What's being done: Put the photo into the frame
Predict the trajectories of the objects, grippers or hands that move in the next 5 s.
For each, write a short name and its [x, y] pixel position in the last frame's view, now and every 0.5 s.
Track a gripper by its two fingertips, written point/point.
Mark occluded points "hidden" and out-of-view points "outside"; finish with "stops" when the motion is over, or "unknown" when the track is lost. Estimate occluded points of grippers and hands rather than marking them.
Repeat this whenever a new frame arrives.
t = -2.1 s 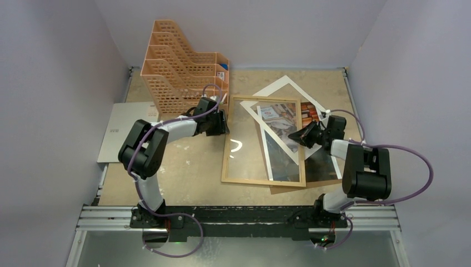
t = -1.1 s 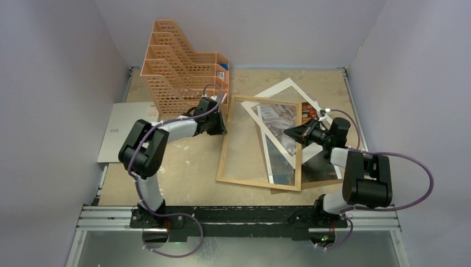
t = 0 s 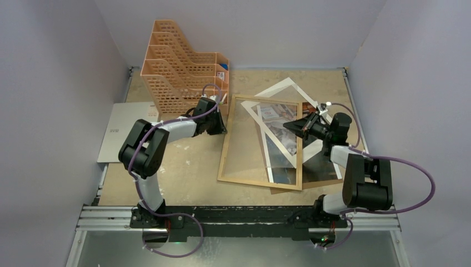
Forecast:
robot's right gripper: [283, 124]/[283, 124] [279, 124]/[279, 124] [279, 132]/[279, 132] [283, 131]/[283, 131] [286, 137]/[286, 137] [287, 136]/[287, 136] [281, 135]/[284, 138] [279, 138]/[279, 138] [278, 133]/[278, 133] stops

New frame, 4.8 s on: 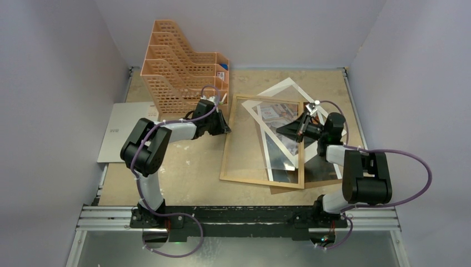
robot's right gripper: [276, 129]/[276, 129] [276, 130]/[276, 130] [280, 137]/[281, 138] [282, 139]/[282, 139] [280, 130]/[280, 130] [279, 125]/[279, 125] [279, 124]/[279, 124] stops

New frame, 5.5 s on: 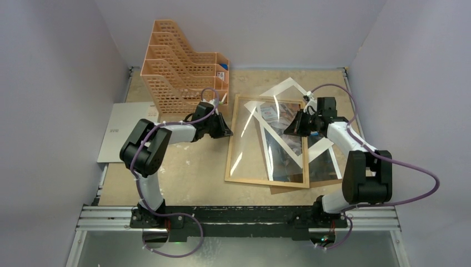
robot's left gripper: [229, 134]/[231, 133] [228, 134]/[231, 133] [228, 134]/[231, 133] [228, 135]/[230, 135] [228, 142]/[230, 142] stops
robot's right gripper: [284, 132]/[284, 132] [284, 135]/[284, 135] [276, 138]/[282, 142] [276, 131]/[277, 132] [276, 124]/[277, 125] [277, 124]/[277, 125] [275, 122]/[275, 122] [272, 122]/[273, 123] stops

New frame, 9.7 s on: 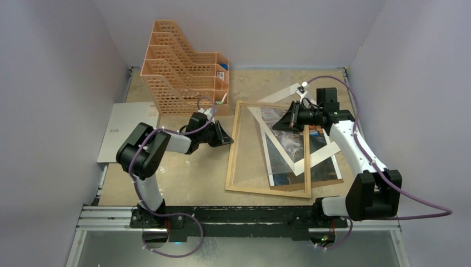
clear plastic sheet: [265, 136] [266, 143] [269, 146] [269, 149] [265, 148] [264, 148] [263, 147] [263, 148] [262, 150] stops
robot's right gripper: [273, 127]/[273, 127] [271, 138]/[272, 139] [282, 137]/[285, 138] [279, 149]/[283, 151] [279, 149]/[284, 152] [277, 155]/[278, 156] [276, 151]/[276, 151] [274, 152]/[274, 152] [275, 155]/[275, 155] [275, 157]/[275, 157] [274, 159]/[274, 159]

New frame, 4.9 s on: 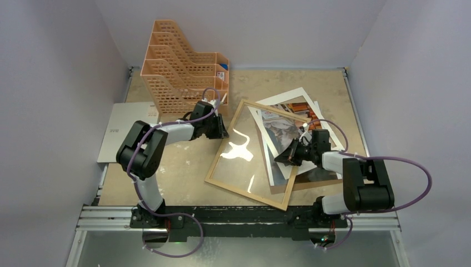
robot's right gripper: [274, 159]/[274, 159] [275, 160]/[275, 160] [273, 160]/[273, 160] [273, 161]/[273, 161] [273, 164]/[273, 164] [273, 163]/[273, 163] [273, 161]/[274, 162] [274, 150]/[281, 155] [293, 143]/[304, 151] [287, 120]/[295, 125] [247, 99]/[251, 100]

